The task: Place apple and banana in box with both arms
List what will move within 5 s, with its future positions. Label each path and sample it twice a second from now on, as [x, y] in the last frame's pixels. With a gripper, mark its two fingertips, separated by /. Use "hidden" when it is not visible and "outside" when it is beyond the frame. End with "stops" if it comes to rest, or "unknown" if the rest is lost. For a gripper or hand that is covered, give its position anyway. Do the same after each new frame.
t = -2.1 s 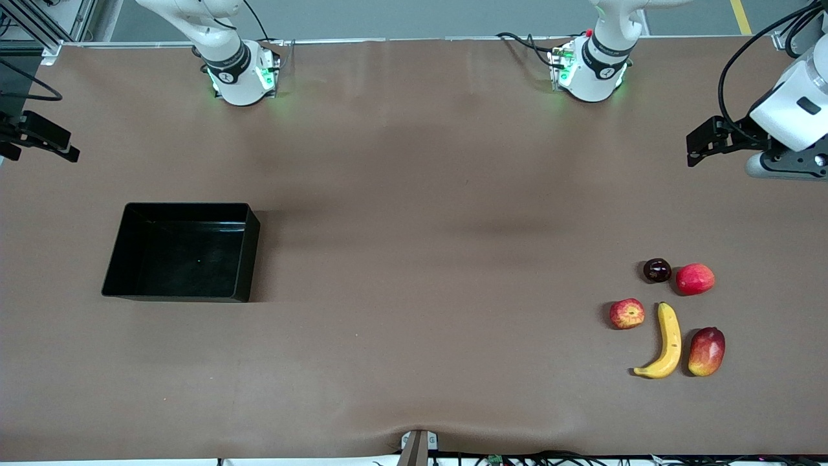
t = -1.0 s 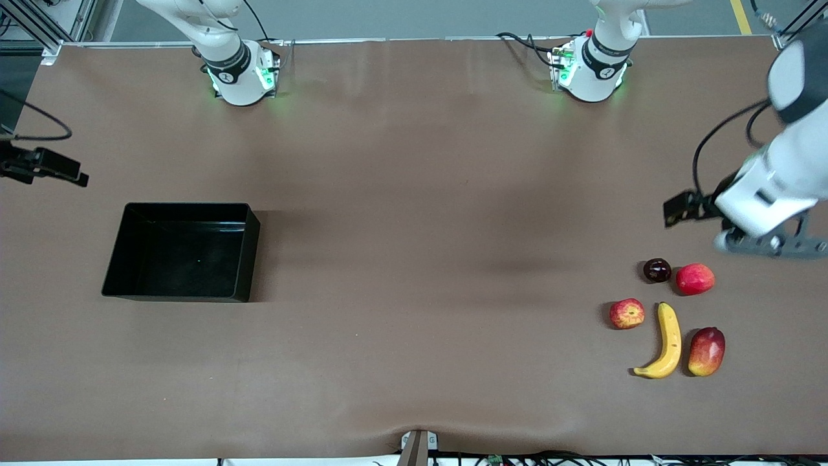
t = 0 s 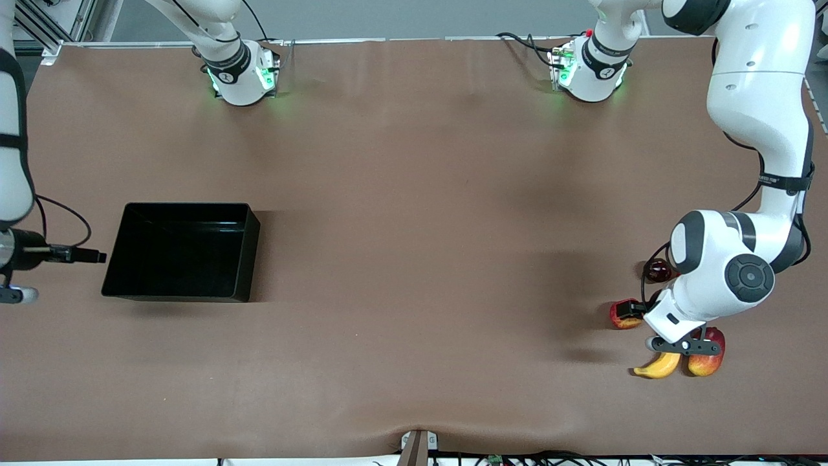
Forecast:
black box: [182, 252] [183, 250] [184, 248] [189, 242] [233, 250] [311, 256] [392, 259] [441, 263] stops
red-yellow apple: [627, 313] [627, 313] [627, 313] [625, 316] [634, 316] [623, 304] [598, 288] [539, 271] [486, 263] [476, 257] [473, 252]
robot's left gripper: [622, 317]/[661, 320] [617, 319]/[653, 319] [612, 315]/[646, 314] [613, 318]/[638, 317] [620, 319]/[648, 319] [621, 306]/[652, 307] [590, 287]/[620, 289] [534, 270]/[563, 268] [474, 264]/[501, 261] [466, 258]/[491, 257] [460, 253]/[485, 252]
robot's right gripper: [65, 255]/[102, 258] [92, 254]/[122, 253] [120, 250]/[125, 250] [123, 248]/[125, 248] [160, 253]/[162, 253] [240, 259]/[242, 259] [326, 255]/[328, 255] [377, 257]/[379, 257] [369, 260]/[388, 262] [293, 268]/[334, 275] [165, 248]/[208, 257]

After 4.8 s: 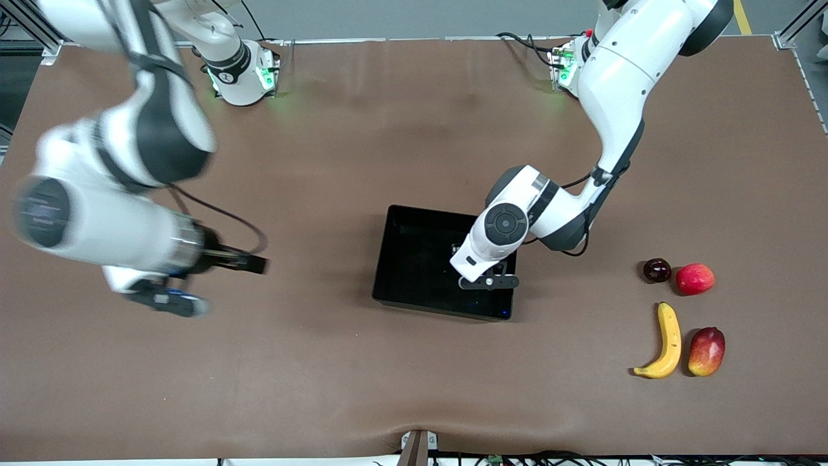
yellow banana: [665, 344] [665, 344] [665, 344] [665, 344] [665, 344] [665, 344] [665, 344] [657, 346] [614, 332] [541, 301] [466, 272]
robot's left gripper: [463, 255]/[488, 255] [455, 255]/[488, 255] [484, 280]/[524, 277] [564, 305]/[606, 301] [621, 326]/[662, 323] [658, 336]/[697, 333] [656, 334]/[691, 332] [660, 337]/[675, 337] [617, 326]/[634, 328] [529, 283]/[545, 285] [442, 243]/[456, 244]
robot's right gripper: [221, 256]/[262, 267] [90, 217]/[138, 227] [54, 167]/[105, 176] [39, 162]/[90, 170] [34, 168]/[87, 172] [21, 163]/[78, 163] [13, 161]/[70, 161] [18, 160]/[75, 160] [19, 159]/[76, 159] [17, 159]/[75, 159] [12, 157]/[70, 157]

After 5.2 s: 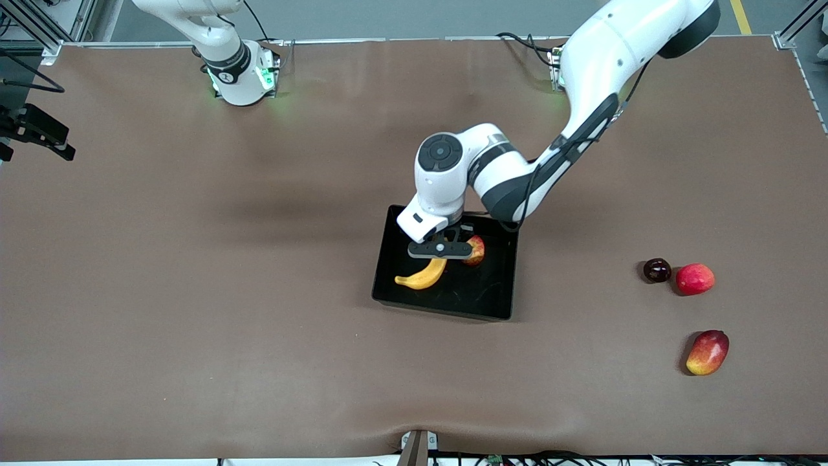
robot's left gripper: [434, 246]/[449, 247] [430, 248]/[444, 247] [428, 248]/[441, 248] [421, 249]/[446, 248] [438, 272]/[476, 267] [507, 283]/[552, 278] [617, 280]/[670, 274] [654, 251]/[711, 245] [694, 196]/[753, 193] [686, 157]/[743, 155] [686, 157]/[744, 157]

